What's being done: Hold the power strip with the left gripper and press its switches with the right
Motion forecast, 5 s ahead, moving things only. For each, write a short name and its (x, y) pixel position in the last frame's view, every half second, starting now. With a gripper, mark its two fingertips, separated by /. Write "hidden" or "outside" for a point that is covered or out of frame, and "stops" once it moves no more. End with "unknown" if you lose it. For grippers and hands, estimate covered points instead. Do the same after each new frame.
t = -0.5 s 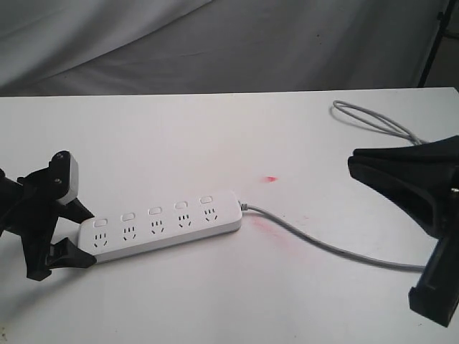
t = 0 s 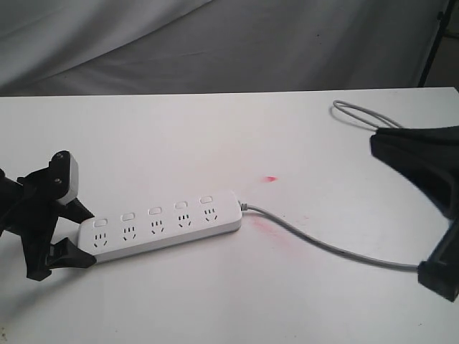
left gripper: (93, 216)/(95, 261) (93, 216)/(95, 261) (93, 216)/(95, 261) (93, 216)/(95, 261) (93, 216)/(95, 261) (93, 216)/(95, 261) (91, 209)/(93, 250) (81, 173)/(81, 196) (73, 143)/(72, 153) outside outside

